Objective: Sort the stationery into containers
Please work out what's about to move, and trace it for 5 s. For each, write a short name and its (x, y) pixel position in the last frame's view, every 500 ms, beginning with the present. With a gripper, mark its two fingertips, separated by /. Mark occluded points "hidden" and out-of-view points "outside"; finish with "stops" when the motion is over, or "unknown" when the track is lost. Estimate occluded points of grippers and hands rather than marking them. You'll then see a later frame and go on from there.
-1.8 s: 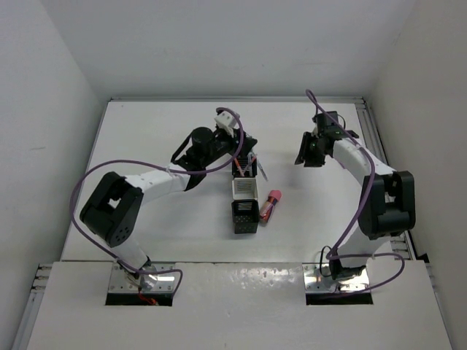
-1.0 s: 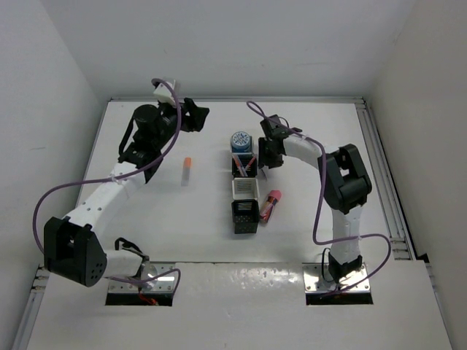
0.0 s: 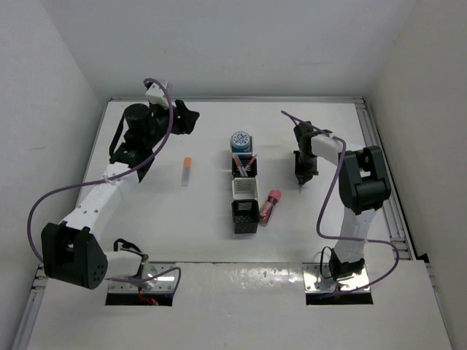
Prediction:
thin blue pen: (301, 177) (303, 188) (304, 188) (301, 180) (281, 126) (235, 138) (242, 159) (243, 164) stops
robot's left gripper: (182, 109)/(198, 112) (176, 113)/(192, 116) (176, 115)/(192, 118) (172, 116)/(189, 119) (148, 117)/(172, 115) (135, 141)/(158, 138) (137, 146)/(160, 145) (148, 148)/(171, 151) (179, 160)/(194, 163) (179, 160)/(191, 162) (187, 165)/(192, 166)
robot's right gripper: (301, 183)/(302, 183) (300, 194)/(307, 195) (303, 179)/(309, 180) (305, 176)/(305, 176) (287, 105)/(288, 105) (233, 123)/(234, 123) (241, 147)/(242, 147) (234, 146)/(253, 140) (285, 130)/(301, 131) (310, 150)/(325, 154) (310, 152)/(325, 156)

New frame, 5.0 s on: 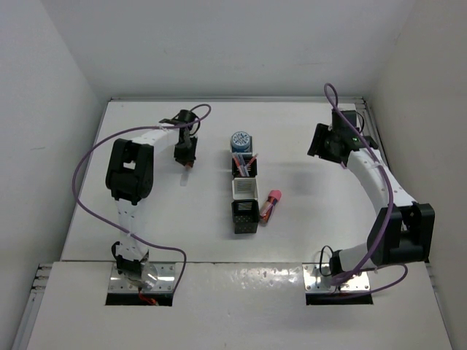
orange-capped highlighter: (186, 172) (199, 138) (243, 164) (254, 171) (249, 186) (244, 191) (243, 191) (243, 191) hidden hidden hidden
lilac highlighter: (339, 156) hidden (339, 156) (339, 156) (339, 156) (339, 156) (340, 156) (322, 151) (287, 177) (280, 186) hidden
robot's left gripper: (187, 165)/(192, 166) (197, 132)/(203, 133) (249, 154)/(252, 159) (261, 162)/(263, 167) (256, 159)/(263, 171) (255, 155)/(262, 168) (251, 155)/(259, 167) (246, 151)/(249, 165) (259, 176)/(252, 193) (274, 203)/(262, 217) (289, 197)/(277, 212)
robot's right gripper: (310, 152)/(325, 156) (318, 160)/(333, 163) (333, 162)/(348, 165) (339, 164)/(354, 168) (342, 164)/(357, 165) (343, 157)/(356, 154) (335, 156)/(345, 154) (324, 153)/(327, 153) (276, 170)/(280, 171) (277, 182)/(281, 184) (273, 188)/(277, 190)

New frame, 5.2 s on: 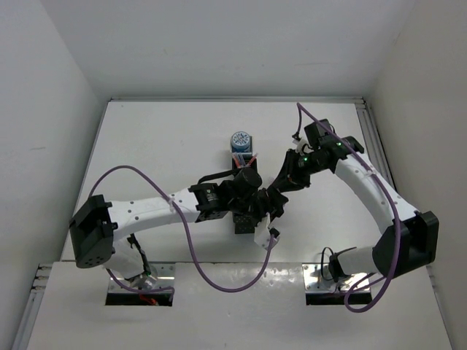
lilac highlighter: hidden hidden hidden (247, 171) (246, 175) (245, 184) (245, 189) stops
pink-capped pencil tube: hidden hidden (270, 206) (270, 206) (270, 206) (270, 206) (270, 206) (270, 206) (280, 202) (291, 170) (291, 160)
robot's left gripper: (288, 201)/(279, 211) (286, 200)/(282, 205) (269, 151)/(271, 158) (254, 159)/(256, 163) (251, 158)/(254, 162) (246, 161)/(253, 167) (247, 138)/(257, 146) (234, 122)/(247, 132) (220, 117)/(234, 127) (206, 116)/(222, 127) (194, 117)/(211, 129)
robot's right gripper: (273, 188)/(276, 190) (270, 181)/(284, 186) (300, 154)/(316, 164) (297, 164)/(313, 171) (296, 168)/(311, 174) (287, 181)/(303, 190) (272, 190)/(290, 198) (269, 197)/(286, 203) (279, 195)/(289, 199) (290, 159)/(301, 161) (289, 148)/(300, 146)

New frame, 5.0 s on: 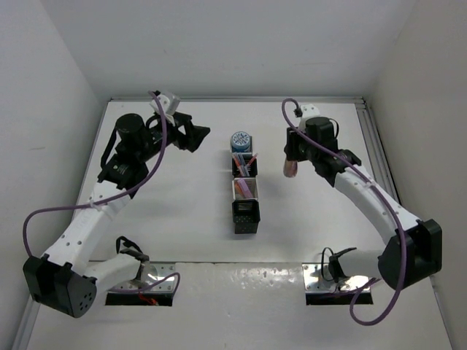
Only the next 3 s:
pink-capped pencil tube: (291, 160) (268, 165) (252, 192) (247, 202) (246, 209) (245, 216) (244, 214)
robot's left gripper: (191, 116)/(209, 128) (166, 124)/(191, 131) (158, 127)/(183, 133) (161, 133)/(185, 139) (160, 134)/(184, 139) (158, 134)/(182, 139) (146, 140)/(173, 143)
robot's right gripper: (287, 148)/(298, 146) (264, 156)/(275, 151) (247, 184)/(256, 177) (241, 193)/(250, 185) (242, 199)/(250, 192) (233, 187)/(248, 172) (315, 135)/(343, 133)

